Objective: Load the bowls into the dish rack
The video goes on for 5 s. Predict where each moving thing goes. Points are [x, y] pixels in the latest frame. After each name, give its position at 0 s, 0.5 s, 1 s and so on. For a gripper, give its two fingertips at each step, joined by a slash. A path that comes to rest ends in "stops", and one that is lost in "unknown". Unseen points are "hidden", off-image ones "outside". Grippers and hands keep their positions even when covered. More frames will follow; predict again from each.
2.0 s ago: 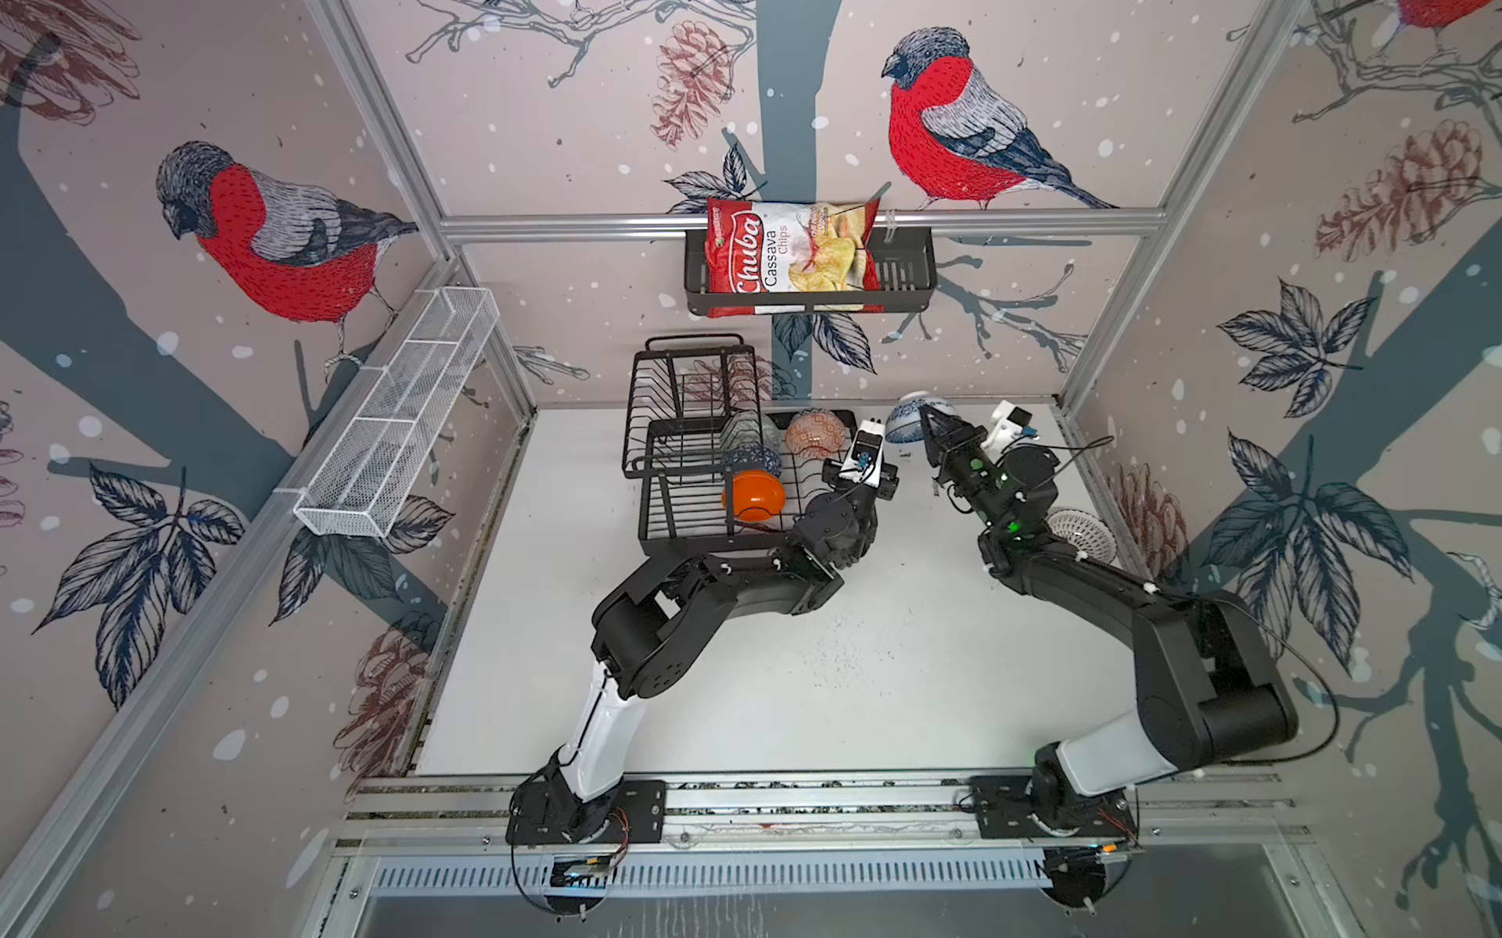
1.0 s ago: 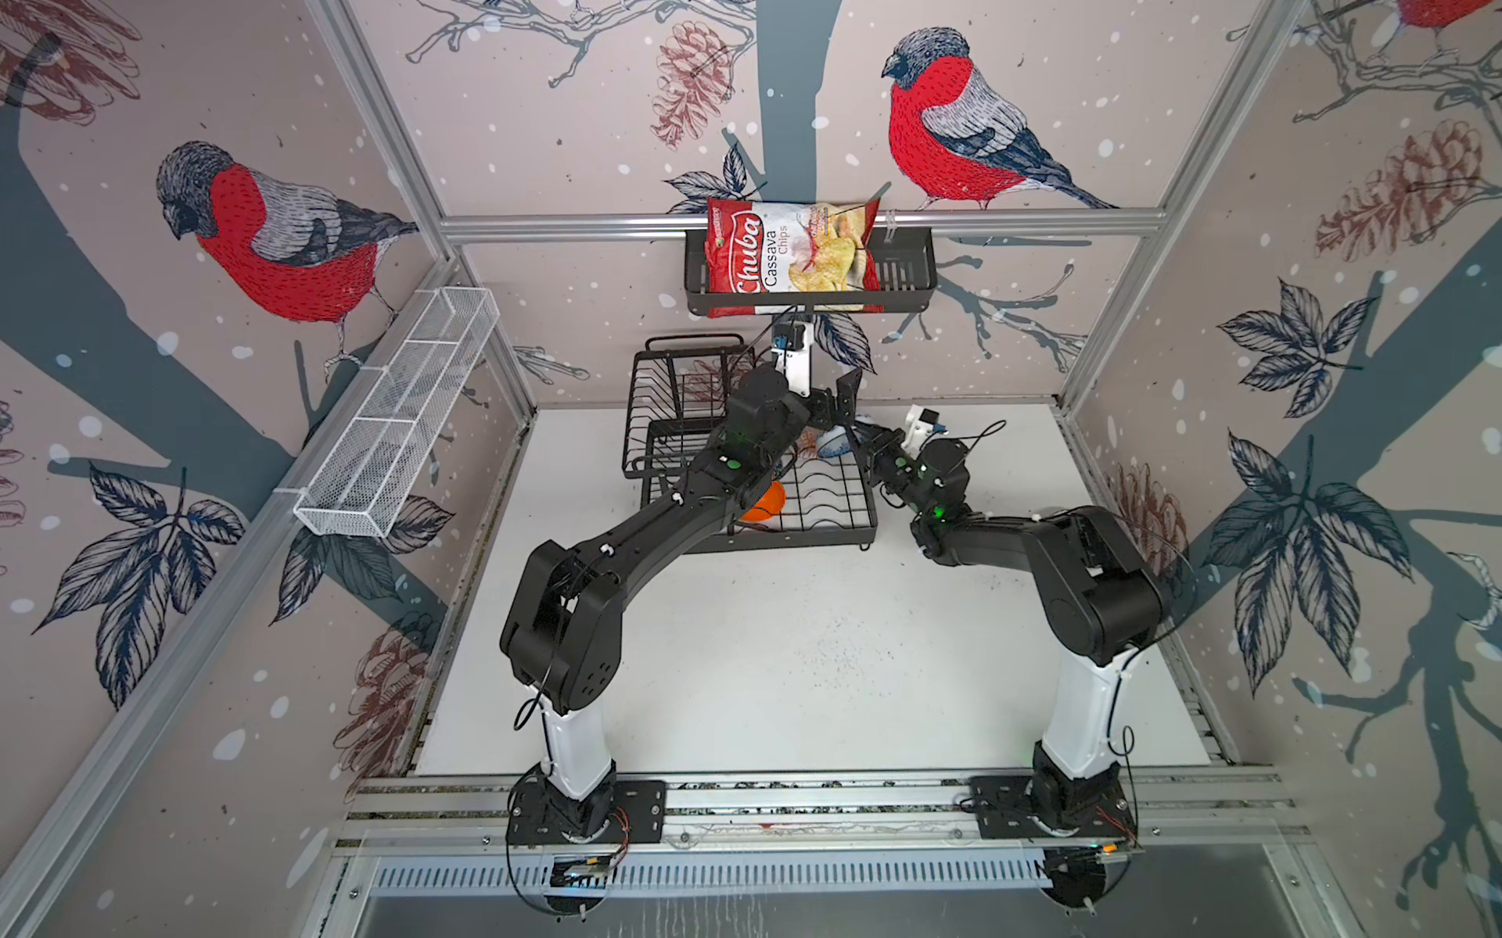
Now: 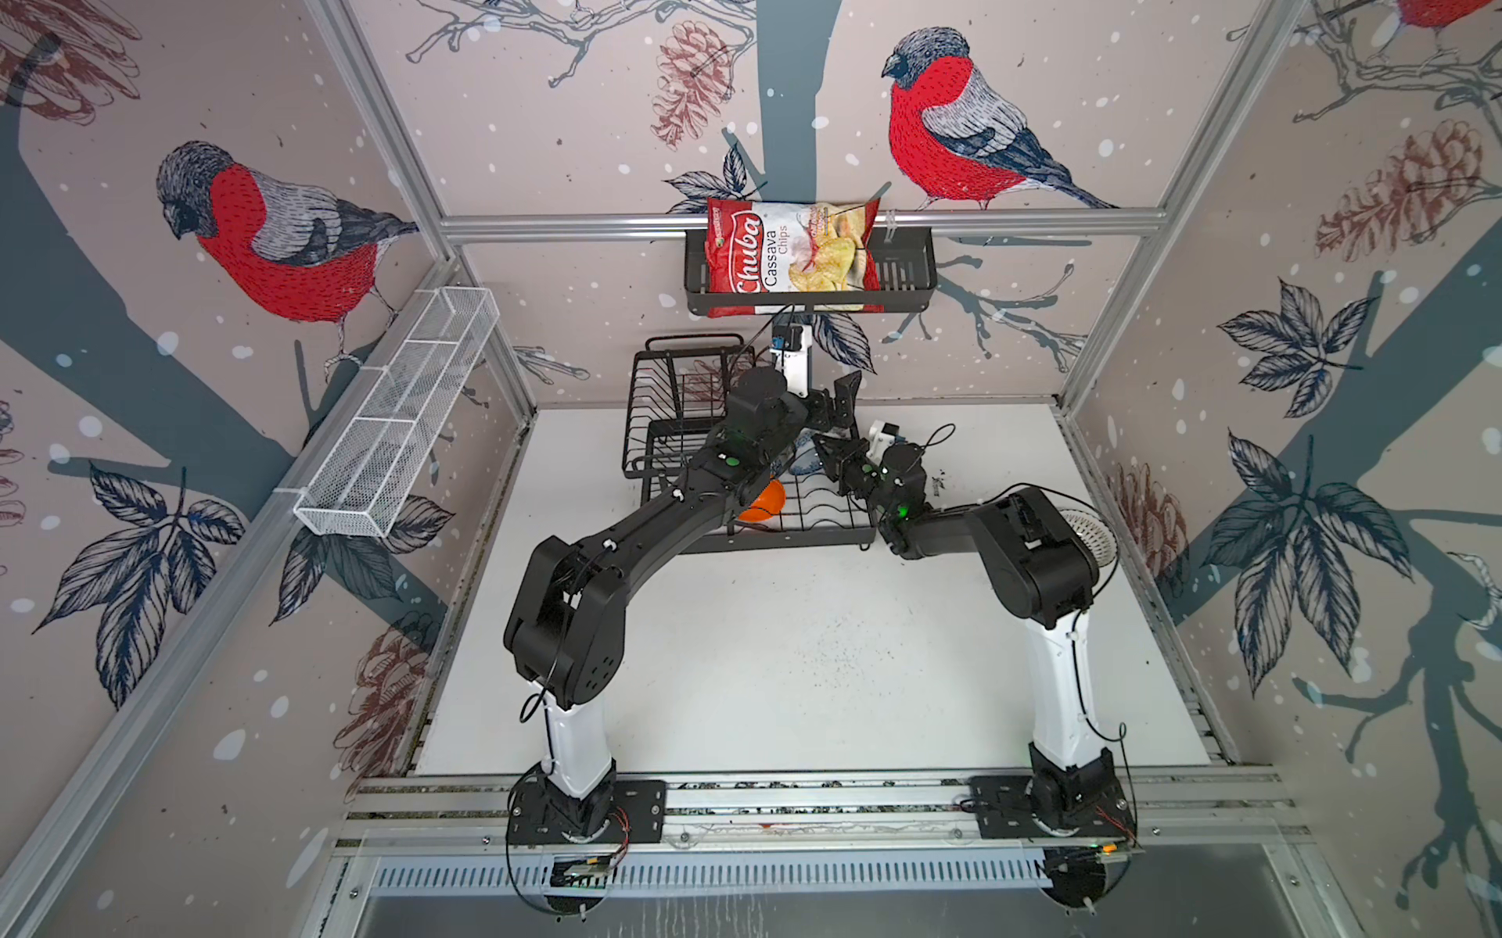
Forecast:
robot's left gripper: [804, 364]/[859, 374] [803, 365]/[858, 374] [802, 365]/[857, 374] [802, 365]/[857, 374] [802, 365]/[857, 375] [802, 366]/[857, 375] [802, 366]/[857, 375] [822, 362]/[874, 371] [899, 387]/[948, 399] [907, 407]/[956, 421] [892, 404]/[941, 418]
robot's right gripper: [813, 437]/[813, 439] [816, 444]/[816, 446] [817, 446]/[817, 449] [815, 447]/[815, 452] [817, 448]/[817, 456] [822, 444]/[821, 456] [867, 423]/[871, 446] [970, 423]/[1008, 461] [1031, 491]/[1076, 531] [1027, 512]/[1058, 538] [1023, 517]/[1027, 520]

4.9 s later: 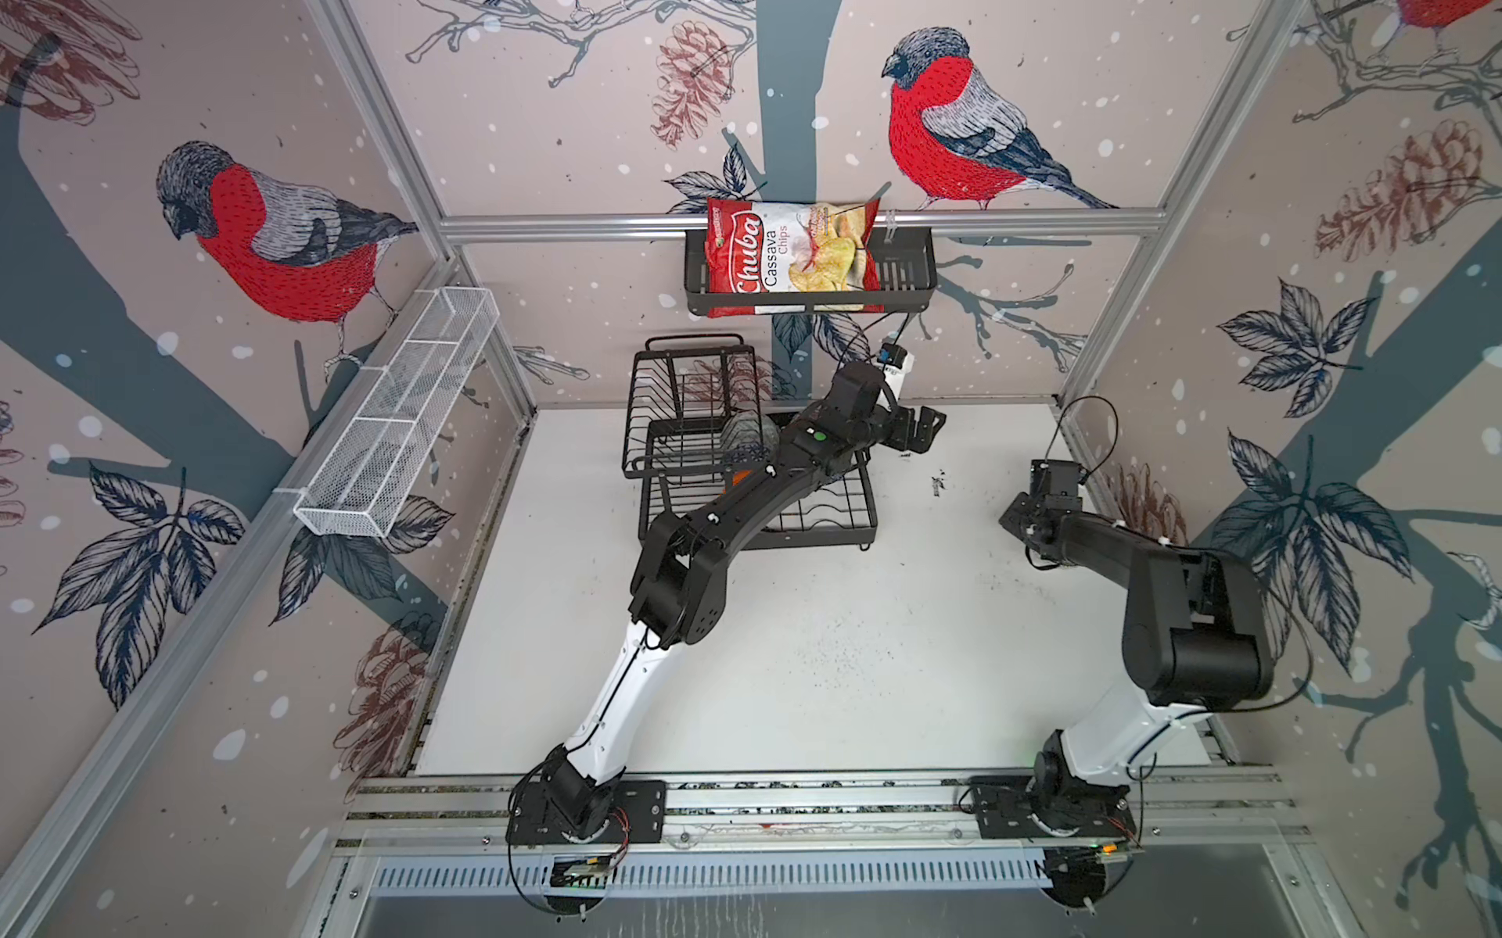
white lattice-patterned bowl: hidden hidden hidden [953, 495] [953, 495] [942, 467] [927, 426] [915, 403] [904, 408] [879, 414] [862, 413]
robot's left gripper: [896, 404]/[944, 419] [875, 400]/[923, 413] [855, 397]/[903, 406] [855, 395]/[903, 404] [858, 396]/[905, 404] [863, 394]/[910, 403] [831, 376]/[884, 383] [849, 390]/[894, 393] [882, 399]/[893, 400] [851, 417]/[859, 417] [827, 406]/[835, 407]
robot's right gripper: [1021, 521]/[1029, 527] [976, 494]/[978, 495] [931, 488]/[937, 490] [927, 481]/[954, 492] [965, 501]/[995, 515] [972, 494]/[975, 495] [938, 413]/[941, 414] [943, 409]/[947, 410] [931, 413]/[934, 414] [910, 377]/[939, 390] [895, 389]/[916, 422]

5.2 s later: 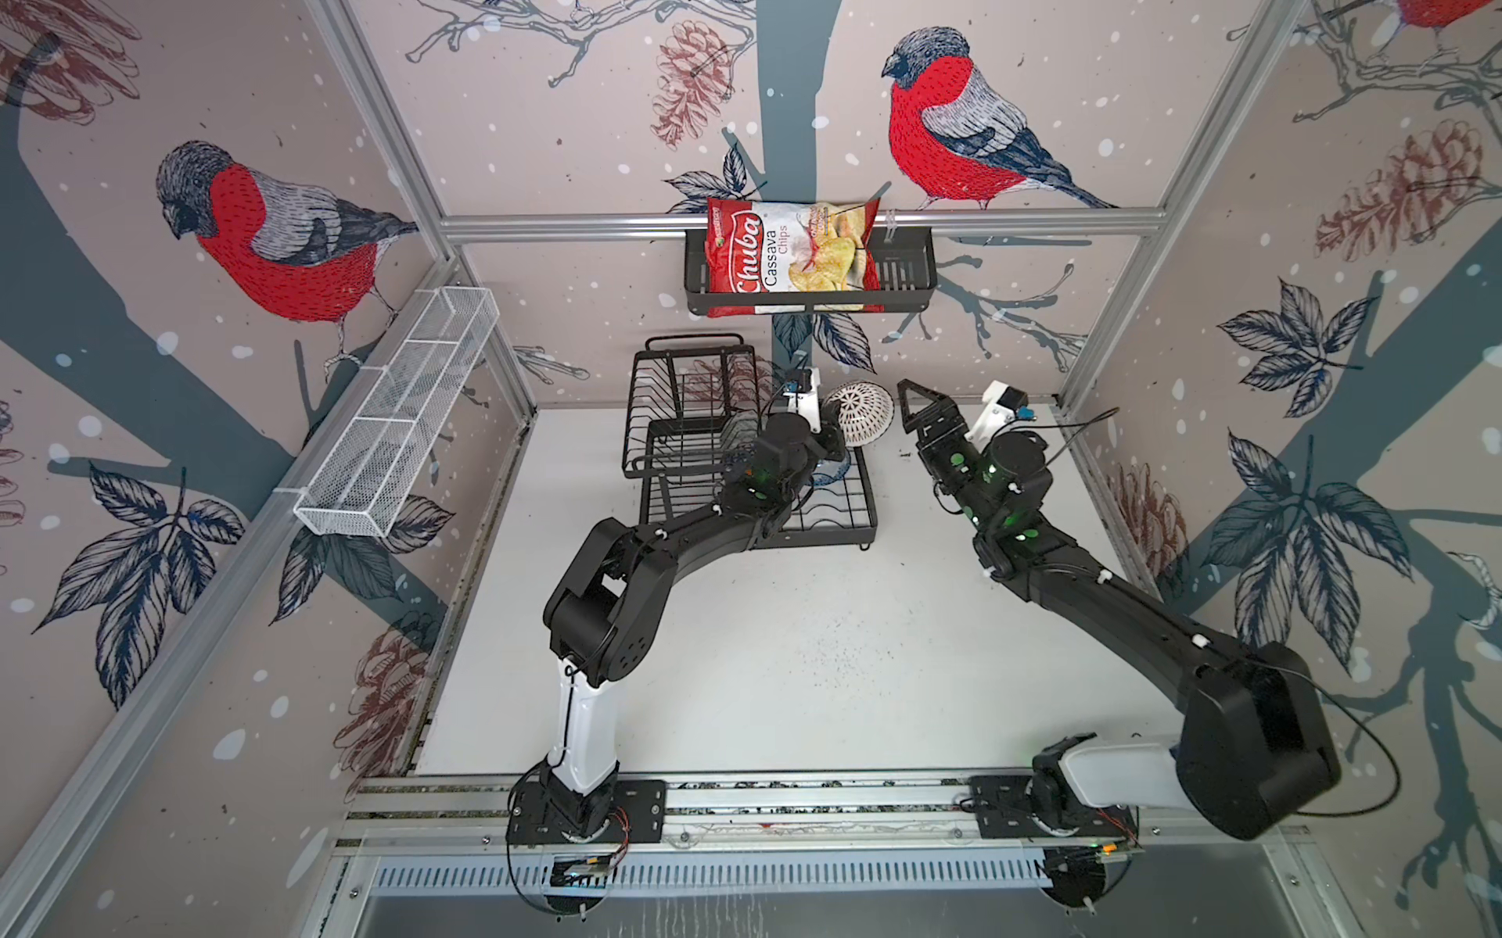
white lattice-patterned bowl: [861, 413] [882, 434] [880, 424] [885, 413] [897, 421] [848, 447] [829, 467] [816, 481] stops
robot's left gripper: [833, 402]/[841, 403] [861, 417]/[870, 419] [868, 422]/[877, 424] [854, 417]/[881, 424] [811, 385]/[871, 399] [778, 369]/[837, 382] stops
robot's right gripper: [903, 383]/[918, 415] [907, 384]/[911, 416] [898, 399]/[896, 410] [897, 399]/[897, 401] [910, 413]/[909, 415] [850, 431]/[849, 434] [823, 449]/[822, 452] [820, 462]/[820, 465] stops

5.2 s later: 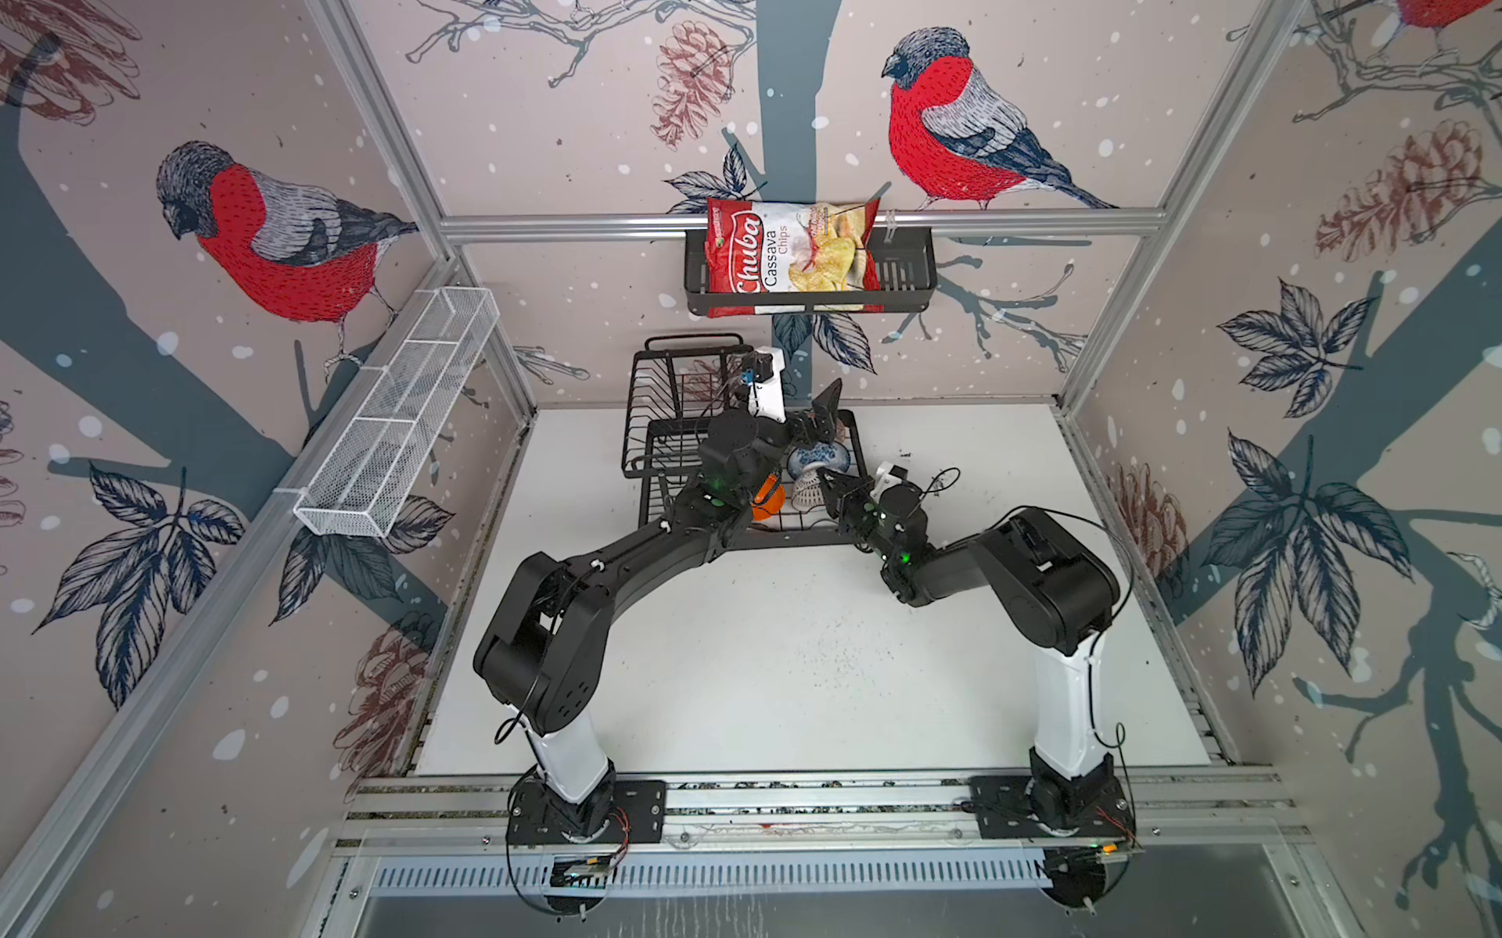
robot's left gripper: [783, 370]/[839, 382] [783, 370]/[838, 382] [782, 370]/[838, 381] [782, 369]/[838, 381] [782, 369]/[838, 381] [782, 368]/[838, 380] [747, 357]/[809, 366] [533, 468]/[593, 435] [534, 556]/[589, 523] [535, 564]/[592, 537] [541, 544]/[599, 520]
robot's right gripper: [817, 472]/[817, 475] [818, 475]/[818, 478] [816, 474]/[816, 478] [812, 472]/[812, 479] [809, 473]/[809, 482] [812, 472]/[812, 486] [831, 435]/[842, 471] [983, 430]/[1026, 466] [1047, 517]/[1101, 555] [1008, 522]/[1067, 547] [1023, 520]/[1084, 547]

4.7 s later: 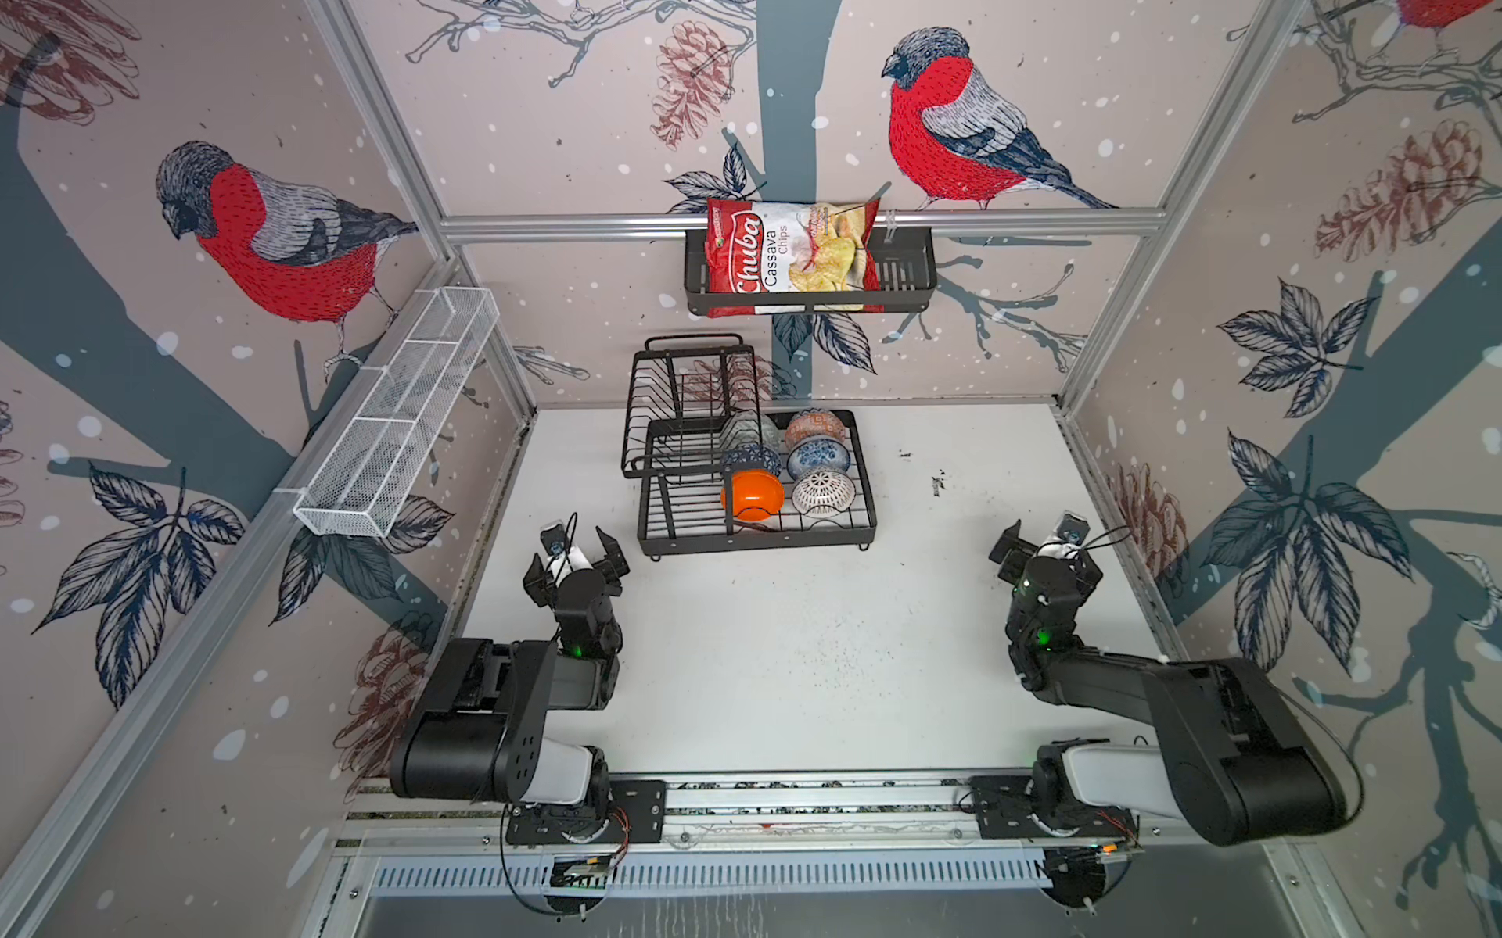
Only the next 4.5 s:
robot's left gripper: [538, 557]/[596, 532] [557, 540]/[615, 523] stops

